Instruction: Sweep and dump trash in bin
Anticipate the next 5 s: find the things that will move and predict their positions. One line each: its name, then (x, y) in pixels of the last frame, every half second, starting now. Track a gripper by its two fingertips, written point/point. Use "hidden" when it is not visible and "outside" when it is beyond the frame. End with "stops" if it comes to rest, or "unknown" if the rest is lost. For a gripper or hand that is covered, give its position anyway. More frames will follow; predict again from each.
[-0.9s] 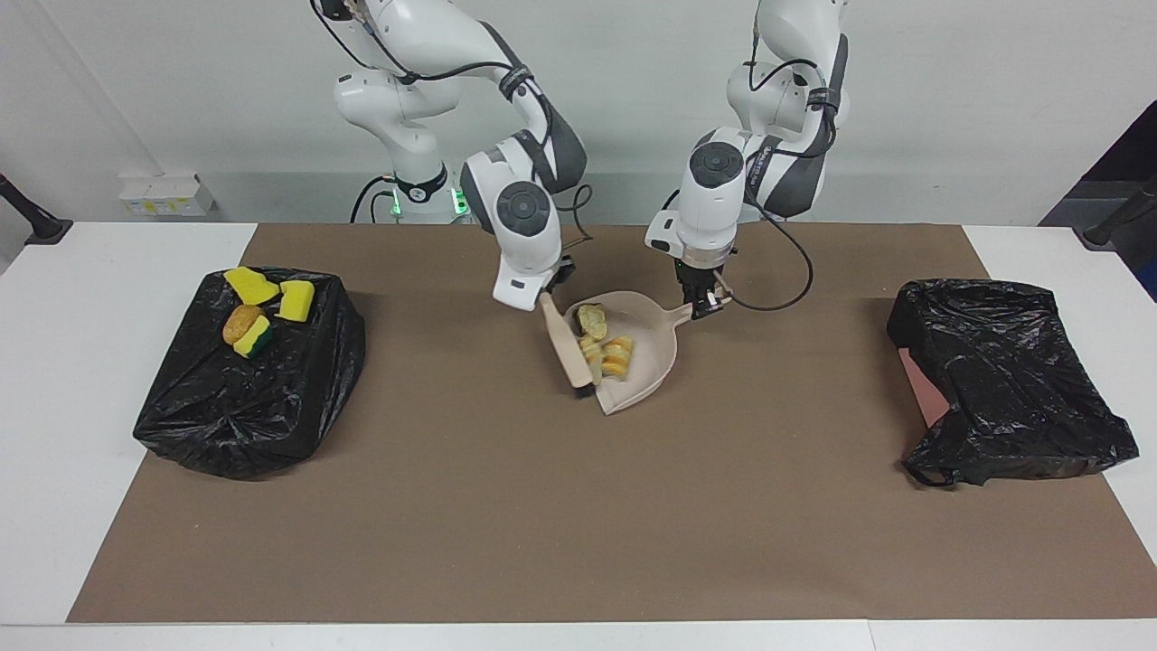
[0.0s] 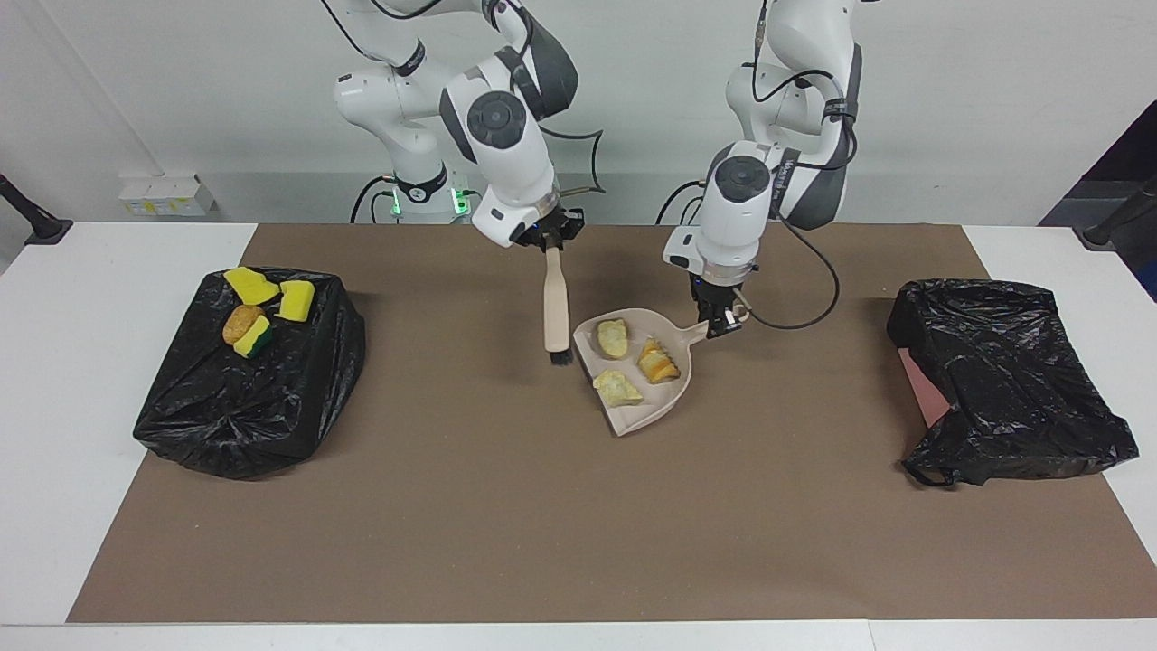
beige dustpan: (636, 367) (669, 368) (727, 356) (828, 335) (948, 308) (1023, 314) (1065, 328) (1094, 321) (1094, 318) (1046, 335) (943, 349)
beige brush with black bristles: (557, 306) (552, 269) (572, 262) (583, 265) stops
small yellowish pastry: (611, 338) (649, 335) (703, 321) (801, 300) (915, 276) (979, 282) (974, 315) (944, 336) stops
orange striped croissant: (656, 362) (689, 363) (745, 352) (845, 334) (963, 309) (1041, 313) (1041, 339) (986, 367) (964, 378) (964, 378) hidden
pale yellow pastry: (616, 389) (655, 388) (709, 378) (813, 358) (935, 330) (1009, 339) (1017, 374) (1001, 403) stops
robot's left gripper: (705, 325)/(713, 337) (731, 327)/(740, 341) (806, 313)/(815, 328) (904, 300)/(915, 316) (1034, 272)/(1047, 287) (1133, 264)/(1148, 279) outside outside outside (1135, 244)/(1155, 257) (996, 262)/(1018, 272)
robot's right gripper: (545, 248)/(558, 246) (546, 213)/(559, 214) (565, 221)/(577, 220) (578, 232)/(590, 232) (567, 235)/(608, 234) (536, 270)/(583, 271) (462, 305)/(513, 308) (350, 319)/(407, 324) (259, 252)/(325, 259) (248, 220)/(314, 227) (252, 206)/(317, 210)

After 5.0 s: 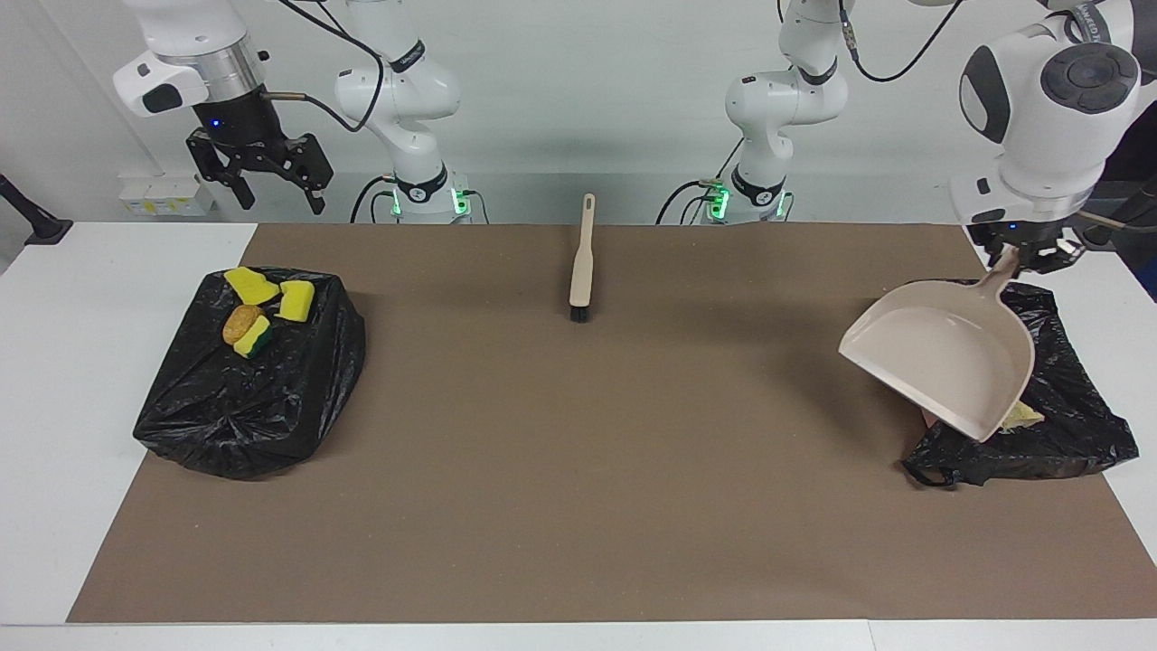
beige dustpan: (946, 349) (869, 362) (778, 363) (698, 385) (650, 410) (623, 421) (613, 421) stops
robot's left gripper: (1000, 262)/(1022, 271) (900, 272)/(922, 280) (787, 275)/(807, 279) (714, 296)/(733, 300) (652, 331)/(670, 335) (613, 352)/(630, 353) (597, 348)/(636, 347) (680, 346)/(734, 342) (793, 333)/(851, 333) (874, 280)/(934, 283) (880, 241)/(941, 243)

